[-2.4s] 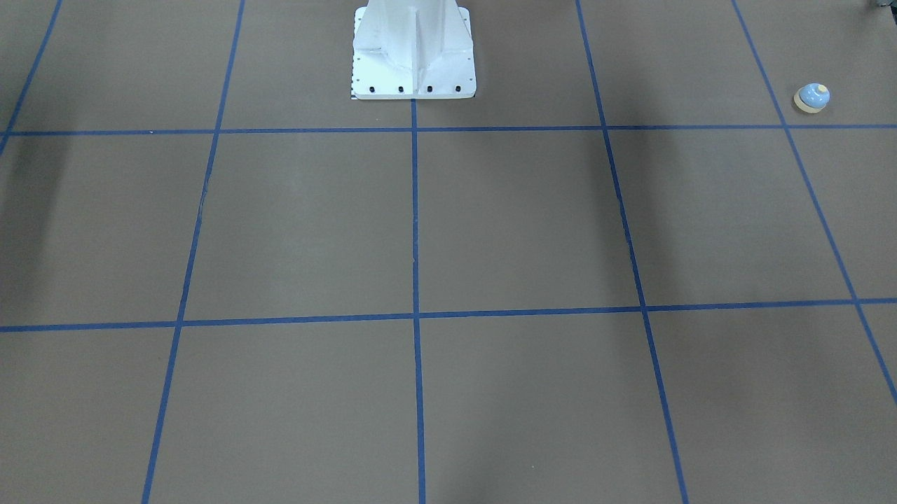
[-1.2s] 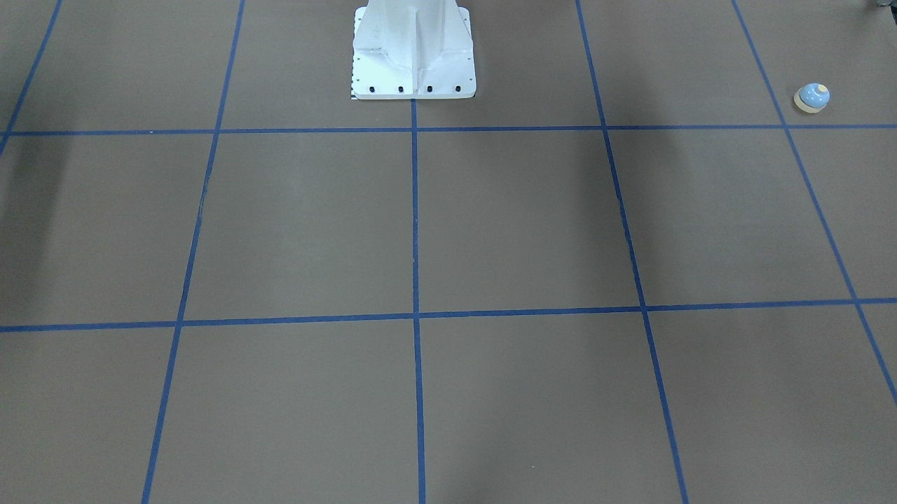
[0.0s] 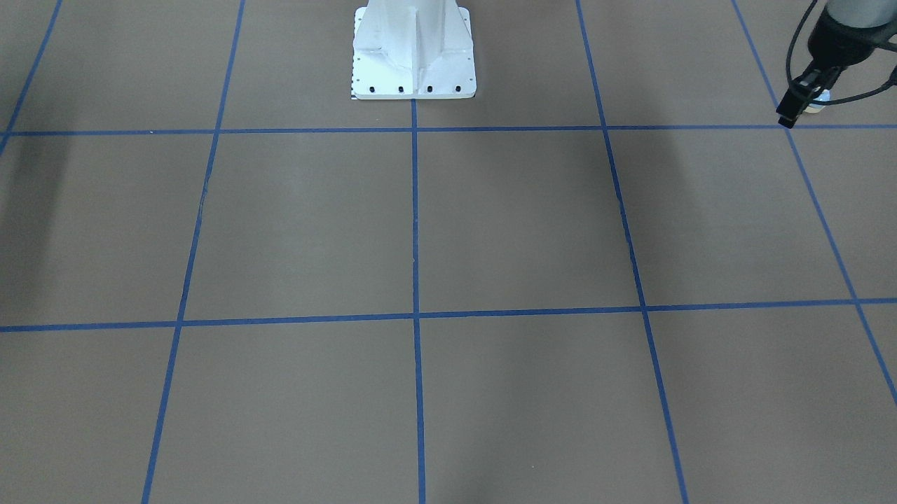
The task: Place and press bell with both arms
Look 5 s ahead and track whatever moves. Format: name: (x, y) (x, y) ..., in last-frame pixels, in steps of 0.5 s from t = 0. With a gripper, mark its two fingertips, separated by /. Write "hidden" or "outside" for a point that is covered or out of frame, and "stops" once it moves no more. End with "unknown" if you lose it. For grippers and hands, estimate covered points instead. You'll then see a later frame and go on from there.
robot's left gripper: (824, 90)/(788, 125) (755, 83)/(736, 126) (752, 67)/(750, 109) (781, 56)/(789, 93) (792, 63)/(805, 98) (811, 65)/(823, 99) (816, 67)/(828, 101) (814, 70)/(826, 103) (814, 74)/(825, 107) stops

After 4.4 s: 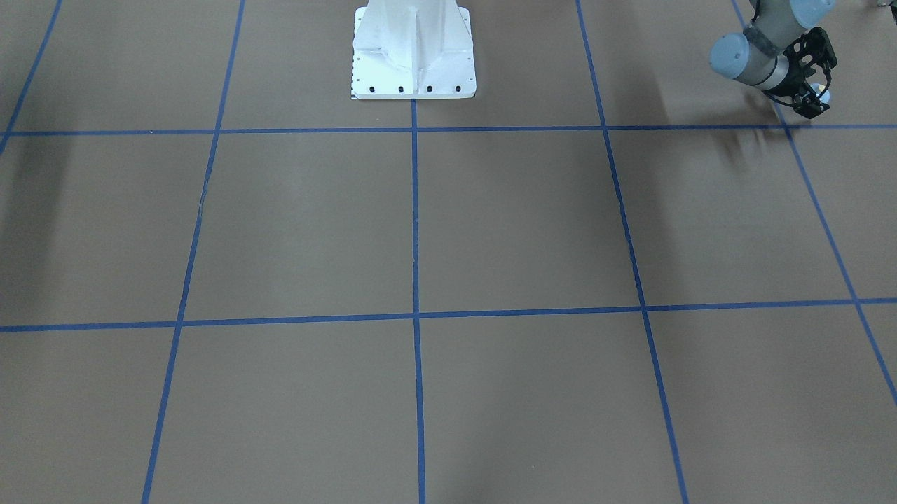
light blue call bell: (812, 98) (812, 98) (815, 94) (820, 88) (819, 86) (804, 117) (770, 190) (692, 238) (599, 264) (513, 286) (435, 308)
robot's left gripper: (817, 77)/(828, 110) (815, 80)/(825, 112) (818, 84)/(825, 108) (835, 65)/(839, 91) (845, 45)/(844, 75) (814, 112)/(806, 145) (790, 183)/(766, 216) (687, 250)/(648, 271) (588, 279)/(544, 283) (500, 298)/(459, 295) (454, 319)/(415, 314)

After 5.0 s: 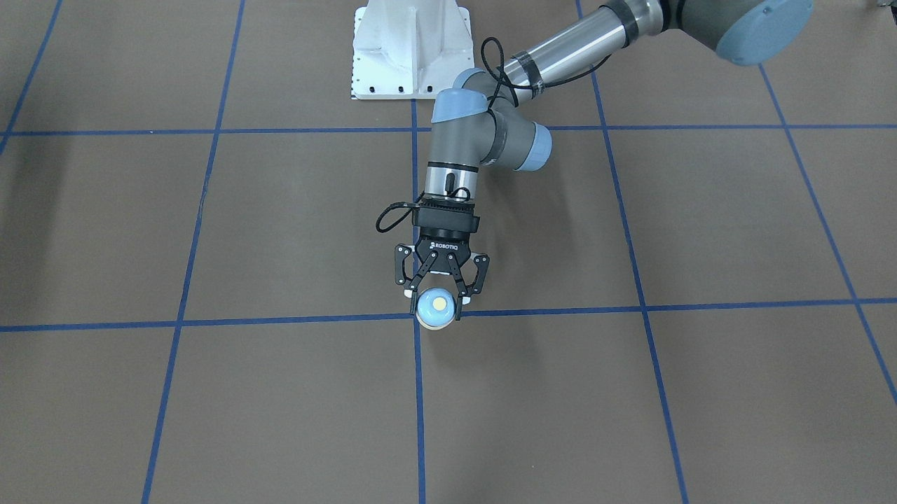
light blue call bell: (436, 308) (428, 309) (420, 309) (416, 307) stops
robot's left gripper: (455, 318)/(416, 313) (441, 322)/(404, 318) (435, 320)/(398, 315) (432, 316)/(396, 311) (431, 313)/(396, 307) (431, 307)/(383, 299) (434, 327)/(380, 315) (519, 389)/(460, 374) (670, 397)/(610, 380) (806, 347)/(748, 328) (875, 292)/(819, 276)
robot's right gripper: outside outside outside outside outside outside outside outside (126, 299)/(61, 308) (266, 296)/(231, 297) (331, 283)/(331, 283)

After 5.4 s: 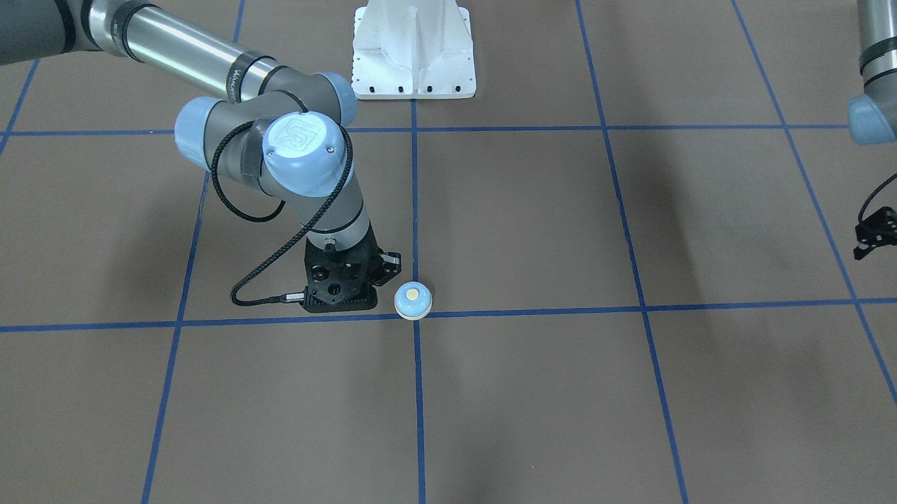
robot's left gripper: outside/(858, 257) outside outside outside outside outside outside outside outside outside outside
robot's right gripper: (368, 291)/(368, 291) (400, 292)/(400, 292) (415, 293)/(415, 293) (415, 295)/(415, 295) (412, 296)/(412, 296) (413, 294)/(413, 294) (413, 293)/(413, 293) (418, 292)/(418, 292) (362, 282)/(332, 284) (180, 284)/(115, 298) outside

